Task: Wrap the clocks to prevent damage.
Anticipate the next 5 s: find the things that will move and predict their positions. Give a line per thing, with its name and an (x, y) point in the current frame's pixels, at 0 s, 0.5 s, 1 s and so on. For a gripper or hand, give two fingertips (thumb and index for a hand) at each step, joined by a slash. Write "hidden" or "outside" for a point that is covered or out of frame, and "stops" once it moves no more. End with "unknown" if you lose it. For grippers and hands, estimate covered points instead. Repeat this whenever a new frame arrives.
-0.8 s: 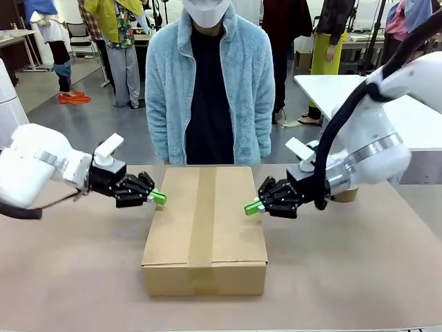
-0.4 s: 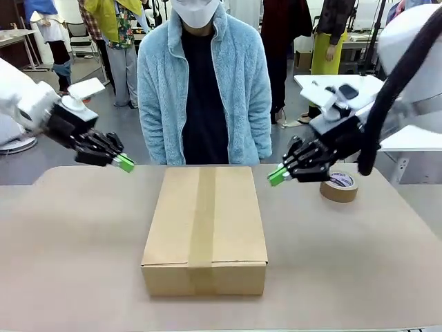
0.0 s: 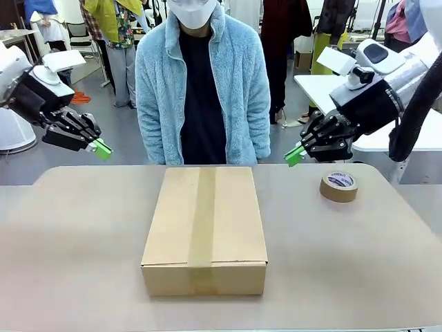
taped cardboard box: (206, 233) (206, 233) (206, 229) (206, 224) (205, 206) (220, 165) (270, 130) (320, 106) (347, 99) (370, 104) (378, 106)
hand on the left: outside (191, 145)/(196, 154) (185, 150)/(185, 161) (176, 156)/(171, 171) (173, 150)/(166, 165) (189, 124)/(182, 138) (230, 105)/(231, 119) (284, 95)/(296, 104) (331, 94)/(343, 101) (355, 100)/(367, 105) (368, 101)/(381, 108)
hand on the right: outside (236, 142)/(232, 152) (240, 148)/(241, 160) (245, 154)/(251, 170) (247, 149)/(256, 165) (253, 124)/(262, 138) (275, 101)/(286, 108) (292, 87)/(306, 84) (310, 84)/(319, 80) outside outside
robot's left gripper: (110, 156)/(110, 156) (112, 163)/(112, 163) (112, 162)/(112, 162) (112, 162)/(112, 162) (99, 165)/(116, 154) (92, 166)/(115, 153) (91, 166)/(115, 152) (90, 166)/(115, 153) (91, 156)/(114, 144) (68, 114)/(91, 106) (49, 123)/(71, 116)
robot's right gripper: (287, 163)/(287, 163) (284, 167)/(284, 167) (284, 167)/(284, 167) (284, 167)/(284, 167) (283, 156)/(293, 177) (290, 157)/(304, 183) (290, 158)/(305, 185) (290, 160)/(306, 187) (293, 152)/(307, 177) (321, 124)/(335, 145) (340, 128)/(352, 146)

